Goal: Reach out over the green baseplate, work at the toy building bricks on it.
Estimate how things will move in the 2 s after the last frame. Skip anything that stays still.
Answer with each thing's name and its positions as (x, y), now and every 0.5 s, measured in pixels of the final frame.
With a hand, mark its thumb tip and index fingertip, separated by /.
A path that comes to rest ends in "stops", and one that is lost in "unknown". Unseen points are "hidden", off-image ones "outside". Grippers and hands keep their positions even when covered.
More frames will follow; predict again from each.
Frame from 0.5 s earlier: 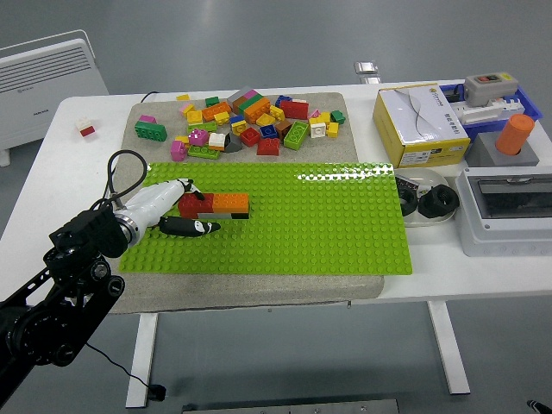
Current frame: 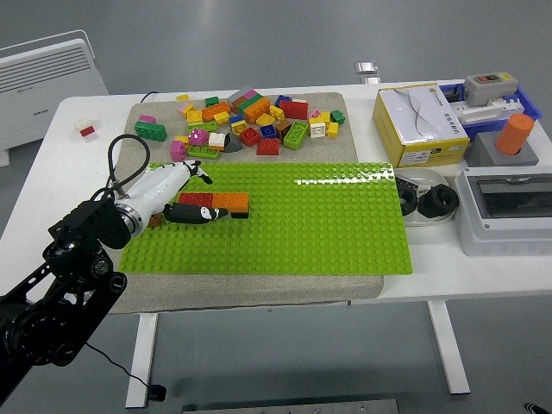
white and black robot hand: (229, 213)/(211, 183) (238, 217)/(224, 180) (216, 219)/(211, 186) (206, 217)/(213, 194) (210, 217)/(218, 198)

